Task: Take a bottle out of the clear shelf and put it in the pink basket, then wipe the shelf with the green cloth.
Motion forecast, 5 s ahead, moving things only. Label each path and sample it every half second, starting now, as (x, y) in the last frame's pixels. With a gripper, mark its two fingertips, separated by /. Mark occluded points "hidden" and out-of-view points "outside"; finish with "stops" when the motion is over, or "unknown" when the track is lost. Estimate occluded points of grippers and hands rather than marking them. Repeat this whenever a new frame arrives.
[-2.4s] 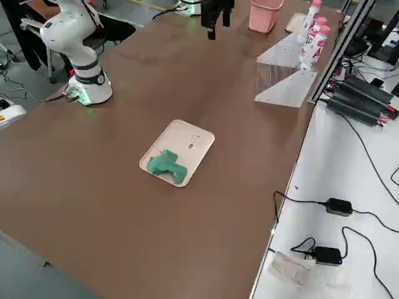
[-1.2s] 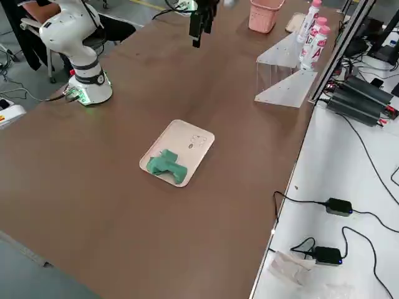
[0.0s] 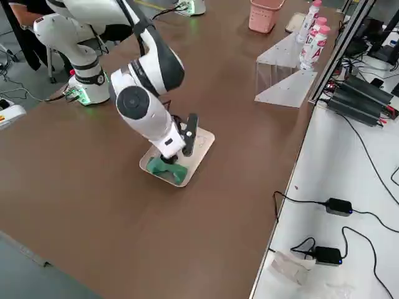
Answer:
green cloth: (167, 166) (167, 166) hidden hidden hidden hidden hidden (174, 159) (196, 128) (218, 97) (238, 69)
robot's right gripper: (176, 157)/(181, 133) (174, 176)/(180, 153) (172, 183)/(178, 161) (174, 181)/(179, 160) (175, 177)/(180, 156) (178, 172)/(180, 162) (179, 168)/(179, 166) (190, 153)/(190, 152) (203, 122)/(203, 121) (228, 77)/(228, 76) (245, 47)/(245, 45)

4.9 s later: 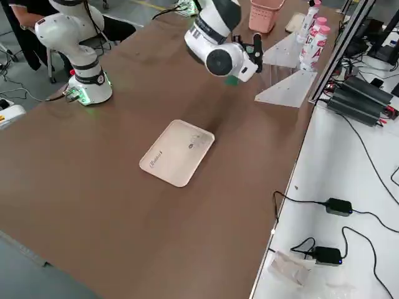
green cloth: (236, 72) (246, 54) (256, 36) (261, 34) (264, 37) (263, 37) (266, 39) (271, 41) (276, 43) (279, 46) (282, 49)
white bottle with pink cap: (308, 22) (306, 15) (305, 8) (298, 4) (290, 0) hidden hidden hidden hidden hidden hidden
robot's left gripper: (314, 1)/outside (314, 0)/outside outside outside outside outside outside outside outside outside outside
robot's right gripper: (242, 54)/(242, 52) (258, 22)/(257, 20) (263, 16)/(262, 15) (268, 21)/(267, 20) (272, 20)/(271, 19) (269, 22)/(268, 21) (271, 21)/(270, 20) (275, 25)/(274, 24) (280, 27)/(279, 26) (286, 31)/(285, 30) (289, 34)/(288, 33)

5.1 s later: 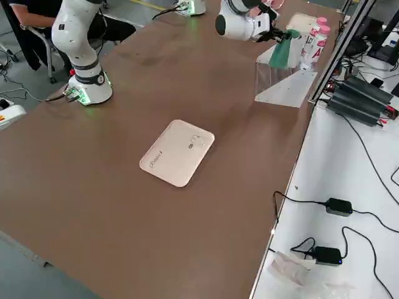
green cloth: (282, 50) (285, 50) (289, 50) (289, 52) (287, 54) (287, 53) (288, 52) (291, 54) stops
robot's right gripper: (288, 36)/(287, 35) (289, 39)/(288, 38) (296, 34)/(295, 34) (296, 39)/(295, 39) (293, 41)/(292, 40) (290, 38)/(290, 37) (296, 36)/(296, 36) (298, 39)/(297, 39) (296, 42)/(296, 41) (295, 42)/(294, 42) (300, 42)/(299, 42)

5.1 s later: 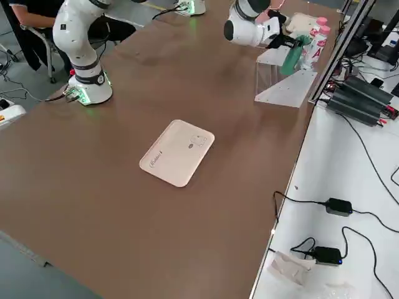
green cloth: (294, 55) (293, 56) (291, 56) (288, 55) (288, 52) (289, 49) stops
robot's right gripper: (301, 42)/(300, 42) (301, 42)/(300, 42) (297, 43)/(296, 43) (292, 41)/(291, 41) (293, 40)/(293, 40) (295, 35)/(294, 34) (291, 30)/(290, 29) (292, 28)/(292, 28) (296, 33)/(296, 32) (294, 32)/(293, 31) (293, 30)/(293, 29)

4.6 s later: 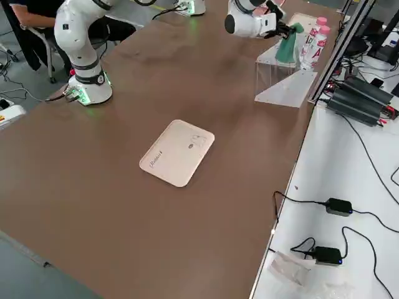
green cloth: (287, 45) (289, 47) (288, 47) (287, 45) (286, 44) (281, 47) (279, 54) (278, 61) (276, 59) (275, 50) (277, 46)
robot's right gripper: (293, 30)/(293, 29) (295, 33)/(295, 32) (302, 48)/(301, 48) (296, 37)/(296, 36) (292, 30)/(291, 29) (287, 34)/(287, 33) (283, 43)/(282, 42) (282, 49)/(281, 49) (282, 51)/(281, 50) (280, 38)/(279, 37) (283, 32)/(283, 31)

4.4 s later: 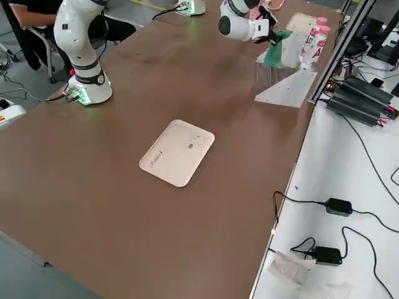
green cloth: (275, 51) (277, 47) (279, 43) (269, 46) (255, 49) (259, 53) (264, 59) (261, 67) (262, 64) (263, 60) (264, 57)
robot's right gripper: (280, 38)/(279, 37) (283, 33)/(282, 32) (286, 29)/(285, 28) (272, 34)/(271, 33) (257, 39)/(257, 38) (264, 39)/(263, 38) (270, 46)/(269, 45) (268, 53)/(267, 53) (269, 53)/(268, 52) (271, 46)/(270, 45) (270, 46)/(269, 45)

